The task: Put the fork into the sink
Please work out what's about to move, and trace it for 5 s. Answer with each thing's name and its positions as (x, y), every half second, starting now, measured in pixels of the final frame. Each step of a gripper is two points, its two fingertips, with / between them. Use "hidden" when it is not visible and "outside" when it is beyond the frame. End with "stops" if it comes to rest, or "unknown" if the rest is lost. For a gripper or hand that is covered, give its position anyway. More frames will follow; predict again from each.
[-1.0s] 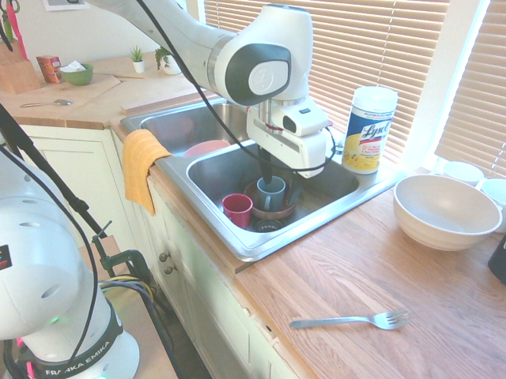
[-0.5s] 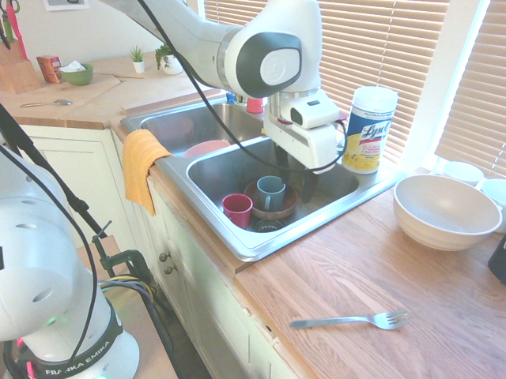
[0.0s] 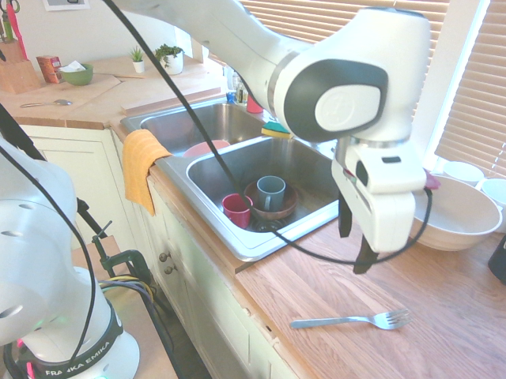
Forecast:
silver fork: (352, 321) (352, 321) (352, 321) (351, 313) (351, 306) (364, 283) (338, 156) (298, 161) (284, 201) (277, 225) hidden
gripper: (362, 272)/(346, 238) (364, 316)/(348, 276) (357, 323)/(342, 282) (356, 316)/(346, 288) (350, 307)/(347, 298) (362, 287)/(362, 287) (342, 150)/(342, 150) (300, 159)/(300, 159) (288, 199)/(288, 199) (280, 225)/(280, 225) (285, 226)/(284, 226)

